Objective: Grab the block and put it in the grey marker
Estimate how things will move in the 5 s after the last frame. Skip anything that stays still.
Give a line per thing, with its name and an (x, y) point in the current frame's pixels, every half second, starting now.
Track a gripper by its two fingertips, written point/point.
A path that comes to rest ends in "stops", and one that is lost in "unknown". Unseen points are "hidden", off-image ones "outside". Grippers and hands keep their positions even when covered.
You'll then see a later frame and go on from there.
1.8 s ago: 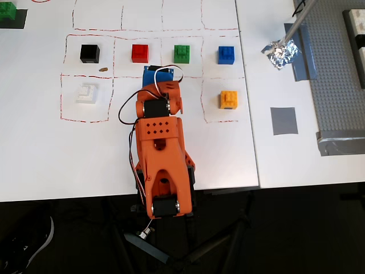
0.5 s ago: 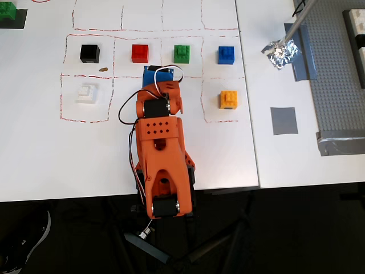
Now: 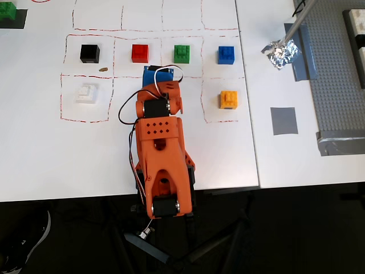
gripper: (155, 72)/(155, 72) (156, 73)/(156, 73) (160, 50)/(160, 50) (185, 32)/(185, 32) (210, 41)/(214, 49) (216, 50)/(222, 69) (218, 50)/(226, 71) (221, 51)/(228, 73) (220, 55)/(224, 70) (220, 56)/(223, 69) (218, 49)/(225, 63)

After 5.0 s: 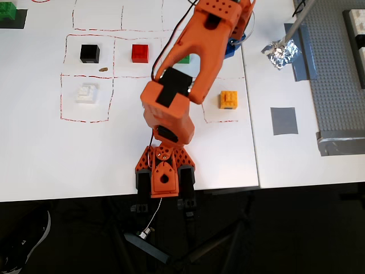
blue block: (226, 49) hidden hidden hidden hidden hidden hidden hidden (285, 120) stops
gripper: (218, 49)/(225, 63) (219, 77)/(236, 82) (271, 98)/(288, 101) (289, 125)/(305, 126) (278, 130)/(293, 131) (284, 129)/(310, 130) (281, 128)/(314, 128) (250, 122)/(257, 121) (196, 76)/(196, 76) (158, 55)/(158, 55) (155, 71)/(155, 71)

